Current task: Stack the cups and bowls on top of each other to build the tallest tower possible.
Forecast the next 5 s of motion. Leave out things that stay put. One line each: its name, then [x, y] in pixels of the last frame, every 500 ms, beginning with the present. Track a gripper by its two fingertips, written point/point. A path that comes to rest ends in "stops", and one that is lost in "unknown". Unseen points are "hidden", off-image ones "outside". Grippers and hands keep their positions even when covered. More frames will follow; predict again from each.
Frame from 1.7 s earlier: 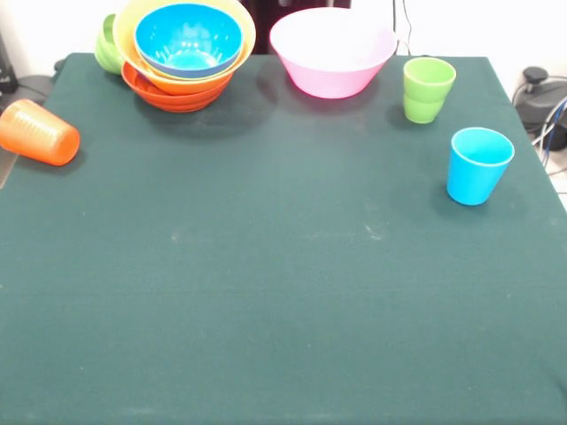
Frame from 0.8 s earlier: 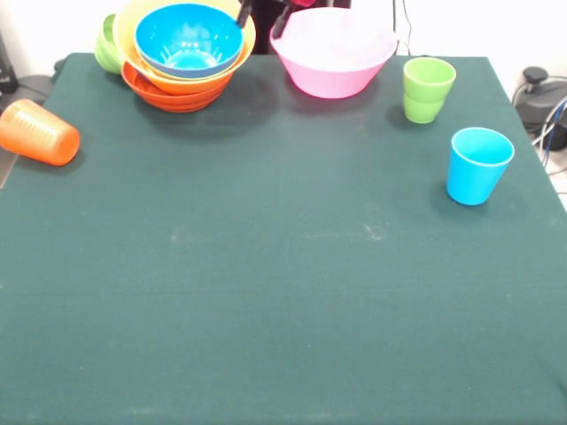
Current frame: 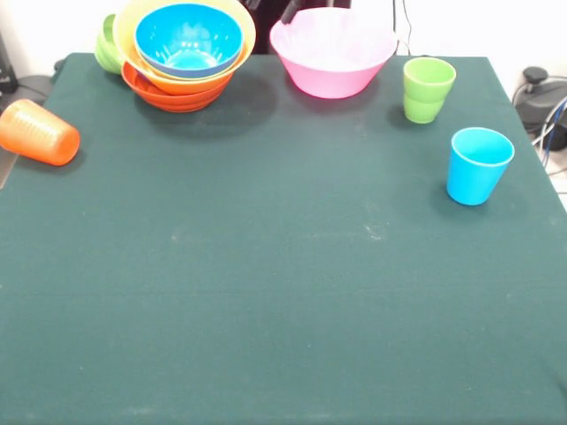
large pink bowl: [333, 52] [331, 52] [317, 49] [315, 52] [313, 61] [312, 67] stops
gripper: [282, 26]/[258, 14] [304, 68]/[280, 61] [321, 88]/[296, 84] [345, 84]/[320, 80] [349, 83]/[324, 80] [346, 83]/[320, 78] [353, 75]/[327, 70] [357, 70]/[331, 64] [357, 71]/[330, 64] [361, 68]/[335, 60] [367, 67]/[341, 59]

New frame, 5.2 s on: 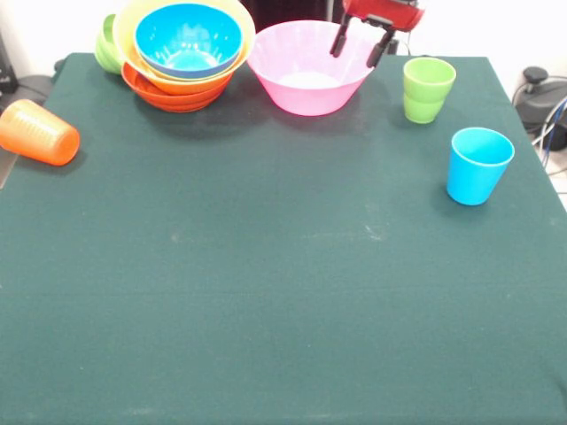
large pink bowl: [312, 67] [312, 67] [312, 67] [312, 67] [311, 67] [304, 64] [297, 60] [290, 61] [286, 57] [285, 46] [287, 42]
blue bowl: [189, 41] [189, 41] [189, 41] [189, 41] [188, 41] [185, 41] [178, 43] [177, 44] [169, 46] [161, 48] [162, 48]
large yellow bowl: [184, 42] [184, 42] [184, 42] [184, 42] [184, 42] [181, 42] [175, 42] [174, 43] [168, 44] [162, 45] [163, 45]
small yellow bowl: [189, 46] [189, 46] [189, 46] [189, 46] [188, 46] [185, 47] [178, 49] [178, 49] [170, 51] [163, 52] [164, 52]
nested orange bowls: [177, 79] [177, 79] [177, 79] [177, 79] [177, 79] [175, 79] [172, 81] [171, 81] [167, 82] stops
gripper: [368, 67]/[342, 59] [376, 67]/[350, 59] [382, 69]/[356, 61] [378, 78]/[353, 71] [372, 89]/[347, 83] [350, 87]/[349, 87] [348, 86]/[347, 86] [336, 71]/[336, 71] [329, 52]/[329, 52] [332, 35]/[332, 35] [344, 29]/[344, 29]

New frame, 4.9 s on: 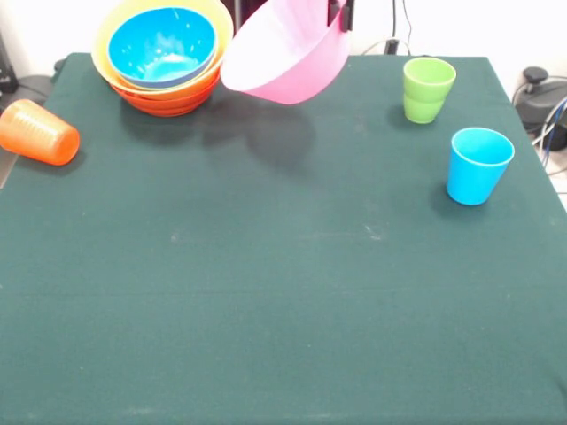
large pink bowl: [287, 43] [287, 37] [258, 3] [276, 0] hidden [197, 7] [151, 21] [142, 23] [146, 20] [195, 28] [264, 94]
blue bowl: [162, 48] [162, 48] [135, 45] [139, 47] [139, 47] [141, 46] [147, 45] stops
large yellow bowl: [163, 45] [163, 45] [144, 43] [150, 46] [150, 46] [152, 46] [157, 47] stops
small yellow bowl: [164, 52] [164, 52] [139, 50] [143, 51] [143, 51] [145, 51] stops
gripper: [342, 30]/[342, 30] [341, 19]/[341, 19] outside outside outside outside outside outside outside outside outside/[282, 0]

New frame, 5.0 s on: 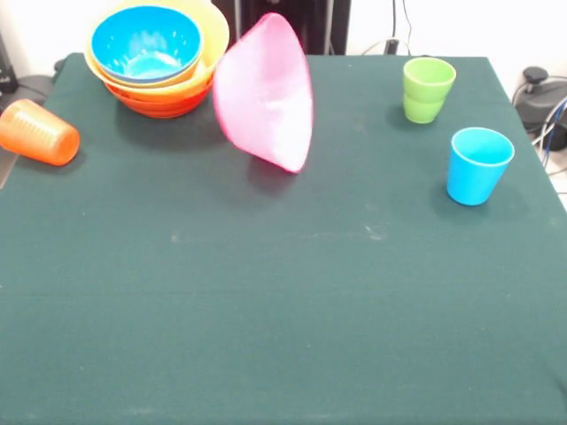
large pink bowl: [264, 94] [180, 135] [212, 141] [230, 146] [214, 154] [221, 155] stops
gripper: outside/[282, 0] outside [291, 12]/[262, 14] [304, 89]/[276, 92] [327, 126]/[301, 129] [310, 125]/[283, 125] [281, 107]/[254, 103] [277, 92]/[250, 87] [277, 91]/[249, 86] [290, 68]/[263, 58] [279, 80]/[252, 71]

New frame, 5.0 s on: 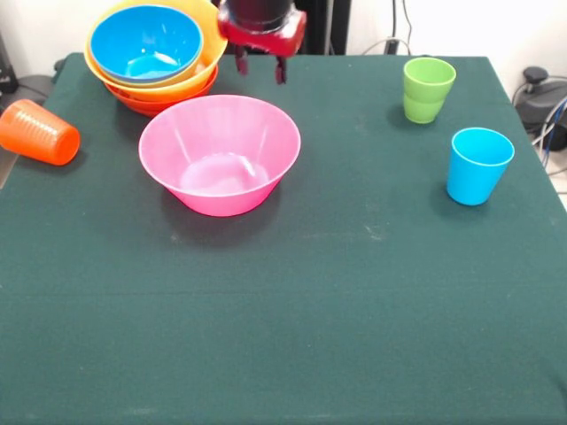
large pink bowl: [220, 155] [222, 148] [227, 141] [228, 138] [225, 140] [221, 139] [229, 128] [221, 84] [212, 59] [154, 85] [159, 79]
gripper: [277, 85]/[250, 78] [283, 110]/[256, 115] [311, 124]/[283, 131] [317, 127]/[289, 135] [305, 130]/[300, 132] [301, 129]/[297, 130] [295, 111]/[293, 111] [282, 23]/[282, 23] [266, 1]/[266, 1] [190, 22]/[190, 22] [203, 18]/[203, 18]

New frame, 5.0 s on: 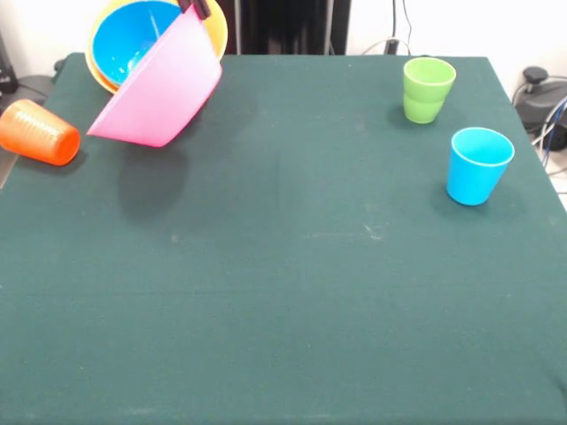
large pink bowl: [159, 79] [168, 70] [164, 19] [150, 3] [163, 60] [160, 125] [160, 125] [157, 125] [155, 125] [151, 127] [150, 127]
blue bowl: [146, 45] [146, 45] [146, 45] [146, 45] hidden [159, 47] stops
gripper: [200, 18]/[200, 18] [213, 15]/[213, 15] outside outside outside outside outside [267, 14]/[235, 18] [283, 64]/[252, 68] [264, 99]/[235, 102] [260, 96]/[231, 98]

